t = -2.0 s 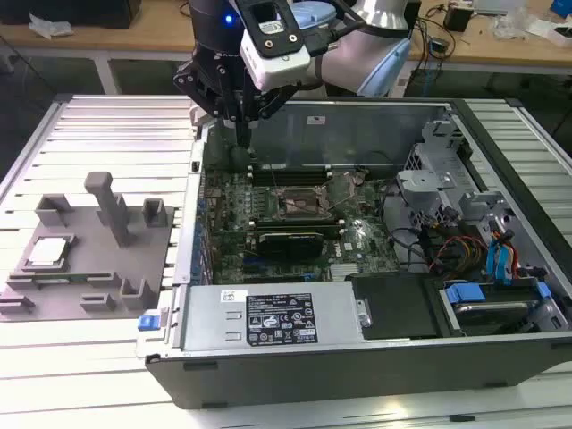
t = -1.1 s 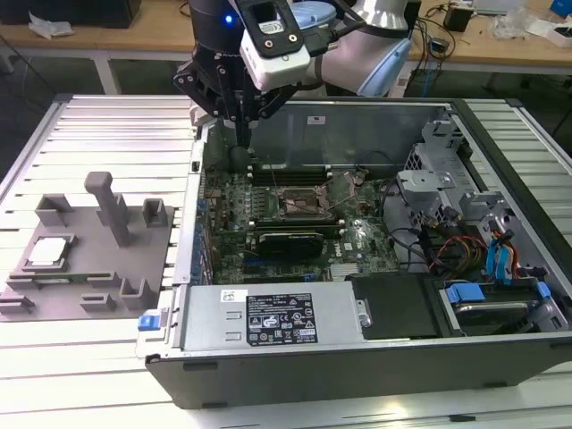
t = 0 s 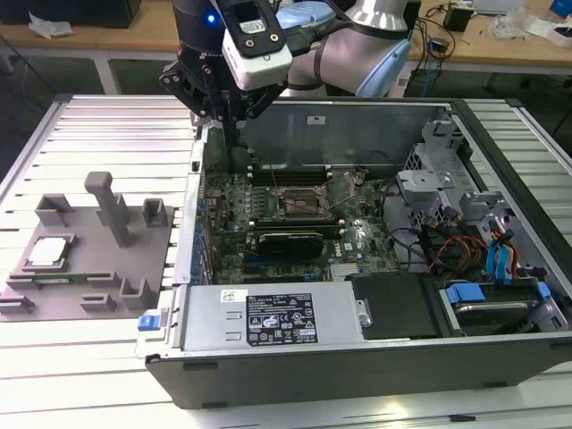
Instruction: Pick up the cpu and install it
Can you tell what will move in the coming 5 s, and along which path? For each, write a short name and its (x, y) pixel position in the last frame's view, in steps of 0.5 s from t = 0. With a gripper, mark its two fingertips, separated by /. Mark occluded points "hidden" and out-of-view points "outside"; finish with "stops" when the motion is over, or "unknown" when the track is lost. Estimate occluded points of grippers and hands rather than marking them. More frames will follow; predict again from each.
gripper: (235, 151)/(234, 151) (230, 151)/(229, 151) (226, 152)/(225, 152) (222, 152)/(222, 152) (218, 152)/(217, 152) (212, 152)/(212, 152) (206, 152)/(206, 152) (202, 152)/(202, 152) (197, 152)/(197, 152) (191, 152)/(191, 152) (185, 152)/(185, 152)

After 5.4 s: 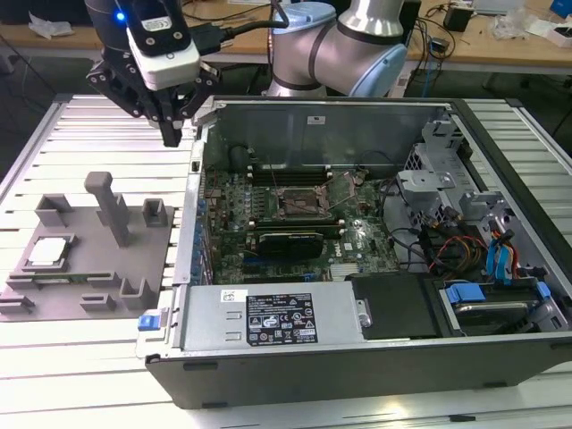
gripper: (178, 152)/(177, 152) (169, 153)/(169, 153) (161, 153)/(161, 153) (152, 153)/(152, 153) (145, 153)/(144, 153) (136, 153)/(136, 153) (126, 154)/(125, 154) (119, 155)/(119, 155) (114, 156)/(114, 156) (107, 158)/(106, 158) (101, 159)/(100, 159)

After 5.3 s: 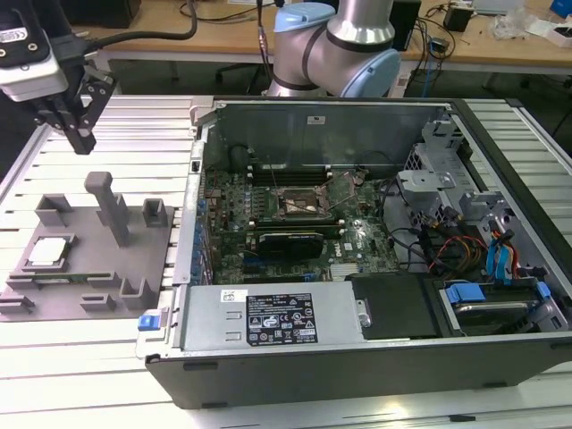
gripper: (97, 160)/(96, 160) (91, 163)/(91, 163) (85, 167)/(84, 167) (81, 171)/(81, 171) (74, 178)/(74, 178) (67, 182)/(67, 182) (59, 187)/(59, 187) (54, 192)/(54, 192) stops

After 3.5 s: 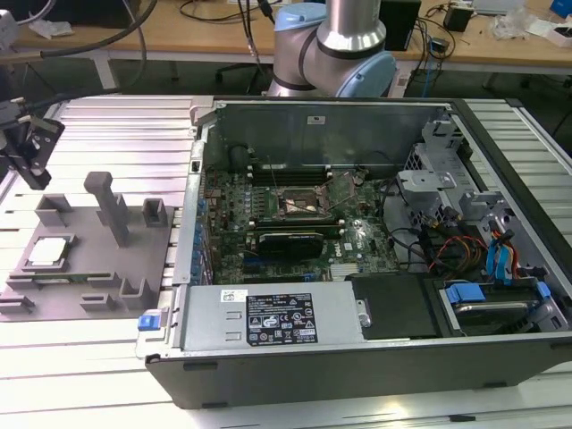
gripper: (54, 192)/(54, 192) (52, 195)/(52, 195) (53, 195)/(52, 195) (53, 195)/(52, 195) (51, 196)/(51, 196) (51, 198)/(50, 198) (49, 200)/(49, 200) (49, 202)/(49, 202) (49, 203)/(48, 203) (48, 205)/(48, 205) (48, 208)/(48, 208)

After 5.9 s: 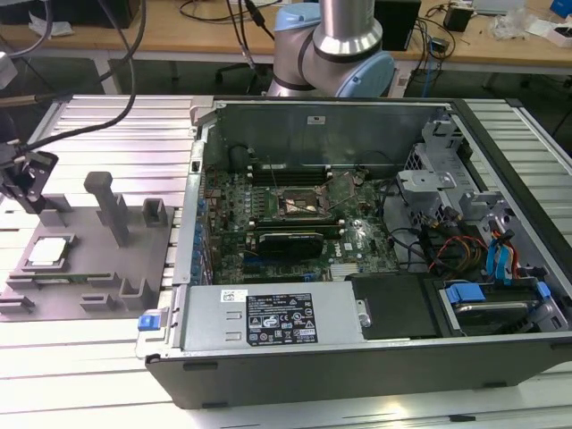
gripper: (49, 216)/(48, 216) (49, 220)/(48, 220) (49, 225)/(49, 225) (49, 232)/(49, 232) (49, 235)/(49, 235) (50, 239)/(49, 239) (50, 242)/(50, 242) (50, 246)/(50, 246) (52, 249)/(52, 249) stops

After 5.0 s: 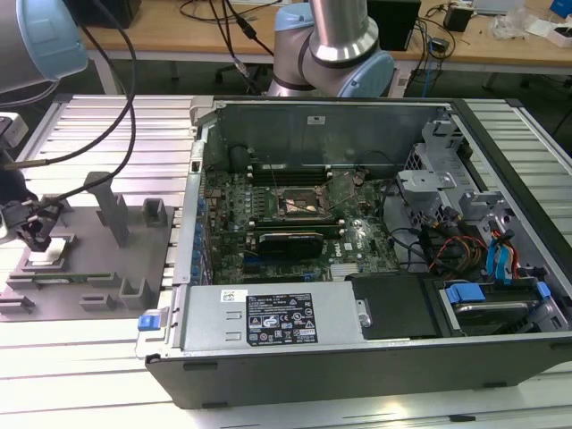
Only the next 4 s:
gripper: (53, 251)/(52, 251) (63, 251)/(42, 251) (70, 250)/(33, 250) (72, 253)/(35, 252) (76, 255)/(39, 254) stops

